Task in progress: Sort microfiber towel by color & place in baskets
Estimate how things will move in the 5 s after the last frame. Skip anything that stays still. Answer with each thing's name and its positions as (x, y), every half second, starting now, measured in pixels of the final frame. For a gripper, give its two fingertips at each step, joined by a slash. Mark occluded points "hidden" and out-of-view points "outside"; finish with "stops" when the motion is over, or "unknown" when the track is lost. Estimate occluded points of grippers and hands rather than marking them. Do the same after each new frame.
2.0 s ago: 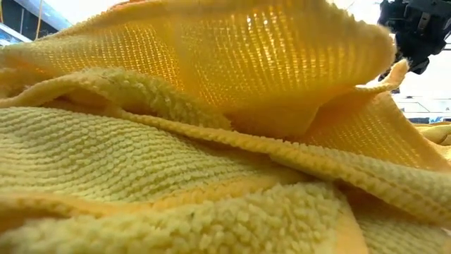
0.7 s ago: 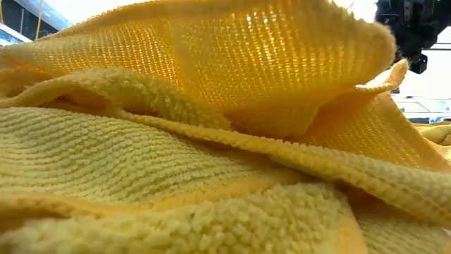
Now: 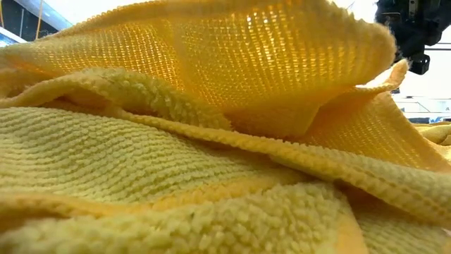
yellow microfiber towel: (240, 88) (240, 88) (240, 88) (240, 88) (240, 88) (240, 88) (240, 88) (250, 88) (268, 87) (285, 86) (313, 56)
robot's left gripper: outside outside outside outside outside outside outside (17, 25)/(6, 9) (8, 22)/outside stops
robot's right gripper: (373, 72)/(373, 72) (373, 72)/(373, 72) (373, 72)/(373, 72) (373, 72)/(373, 72) (368, 61)/(368, 61) (329, 17)/(329, 17) outside (260, 33)/(254, 53) (211, 128)/(216, 138) (237, 53)/(238, 54) (290, 4)/(290, 4)

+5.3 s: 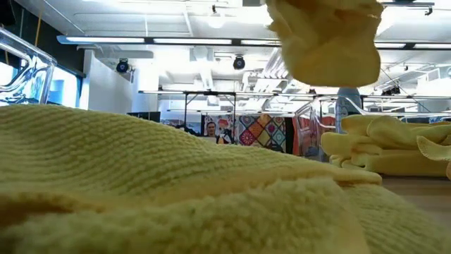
yellow microfiber towel: (328, 35) (377, 93) (365, 126) (365, 128) (364, 130) (362, 132) (361, 134) (366, 128) (362, 128) (358, 130) (358, 130)
robot's left gripper: (11, 24)/(3, 6) (36, 33)/(35, 19) (48, 38)/(51, 25) (43, 38)/(46, 26) (38, 39)/(41, 26) (39, 39)/(41, 26) (39, 38)/(42, 24) (39, 37)/(42, 24) (40, 36)/(42, 22) (48, 35)/(51, 21) (53, 34)/(53, 21)
robot's right gripper: (322, 6)/(322, 6) (363, 63)/(363, 63) (346, 115)/(346, 115) (347, 120)/(345, 122) (331, 84)/(328, 92) (327, 121)/(323, 124) (333, 152)/(328, 151) (351, 114)/(349, 117) (323, 117)/(321, 119) (335, 67)/(335, 76) (349, 40)/(349, 42)

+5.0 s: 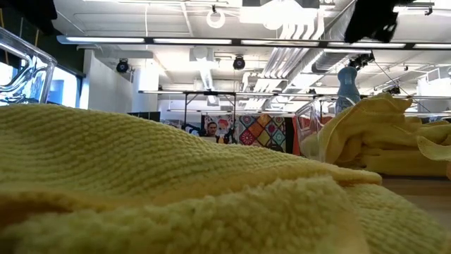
yellow microfiber towel: (358, 130) (358, 130) (358, 130) (358, 130) (358, 130) (358, 130) (358, 130) (358, 131) (357, 136) stops
yellow microfiber towel: (443, 150) (443, 149) (443, 148) (442, 146) (430, 104) (393, 53) (362, 64) (371, 56) (398, 67) (400, 90) (398, 111)
robot's left gripper: (53, 34)/(53, 21) (52, 34)/(48, 21) (48, 34)/(41, 20) (49, 34)/(40, 20) (45, 34)/(34, 20) (46, 34)/(36, 20) (54, 33)/(49, 19) (53, 33)/(51, 19) (63, 31)/(63, 16) (67, 31)/(68, 17) (67, 31)/(68, 17)
robot's right gripper: (349, 40)/(349, 42) outside outside outside outside outside outside outside outside (411, 67)/(411, 67) (395, 128)/(396, 128)

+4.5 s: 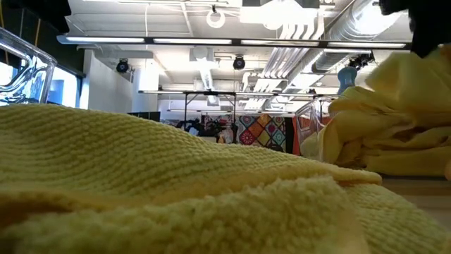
yellow microfiber towel: (400, 90) (398, 111) (397, 107) (396, 102) (394, 117) (393, 114) (393, 113) (394, 114) stops
robot's left gripper: (67, 31)/(68, 17) (67, 31)/(68, 17) (67, 31)/(68, 16) (67, 31)/(68, 16) (67, 31)/(67, 16) (67, 31)/(67, 16) (67, 31)/(67, 16) (67, 31)/(67, 16) (67, 30)/(68, 15) (74, 17)/outside (115, 37)/(122, 19)
robot's right gripper: (411, 67)/(411, 67) (395, 128)/(396, 128) (387, 128)/(397, 131) (385, 58)/(398, 66) (415, 128)/(431, 130) (411, 122)/(427, 125) (373, 75)/(387, 79) (381, 142)/(395, 143) (383, 92)/(395, 95) (389, 47)/(388, 53) (409, 36)/(406, 40)

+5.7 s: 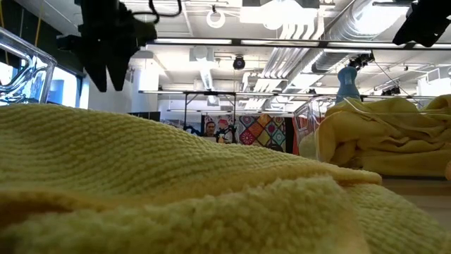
yellow microfiber towel: hidden hidden hidden hidden (154, 84) (264, 74) (261, 74) (258, 74) (284, 60) (335, 52) (391, 43)
robot's left gripper: (106, 91)/(119, 90) (93, 120)/(102, 125) (70, 140)/(81, 145) (94, 127)/(95, 127) (177, 27)/(177, 27) outside outside outside outside outside (186, 13)/(191, 5)
robot's right gripper: (397, 39)/(396, 43) (382, 38)/(382, 41) (382, 38)/(382, 41) (368, 30)/(369, 33) (340, 9)/(341, 20) (298, 1)/(303, 17) (265, 11)/(274, 28) (261, 14)/(261, 14) (288, 6)/(289, 7) (346, 7)/(346, 7) outside

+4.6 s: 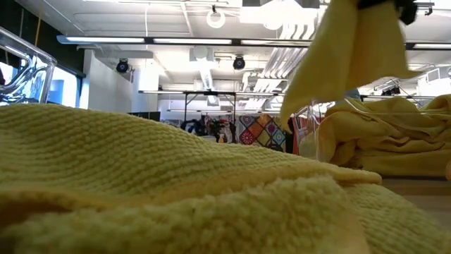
yellow microfiber towel: (352, 138) (352, 138) (352, 138) (352, 138) (352, 139) (355, 145) (358, 146) (360, 145) (361, 147) stops
yellow microfiber towel: (395, 118) (395, 118) (395, 118) (395, 119) (395, 122) (398, 133) (400, 131) (400, 128) stops
yellow microfiber towel: (347, 51) (402, 41) (384, 46) (367, 73) (361, 90) (371, 111) (373, 106) (375, 101) (380, 109) (383, 114) (382, 107)
robot's left gripper: outside (180, 20)/(185, 12) (170, 46)/(175, 39) (173, 45)/(178, 37) (173, 43)/(178, 35) (173, 41)/(177, 34) (173, 41)/(177, 33) (174, 40)/(178, 31) (173, 39)/(178, 31) (171, 41)/(176, 32) (162, 43)/(169, 35)
robot's right gripper: (360, 9)/(360, 9) outside outside (350, 36)/(350, 36) (347, 96)/(347, 96) (355, 151)/(356, 151) (365, 103)/(368, 108) (330, 66)/(332, 72) (351, 138)/(351, 138) (346, 124)/(347, 125) (359, 74)/(361, 82)

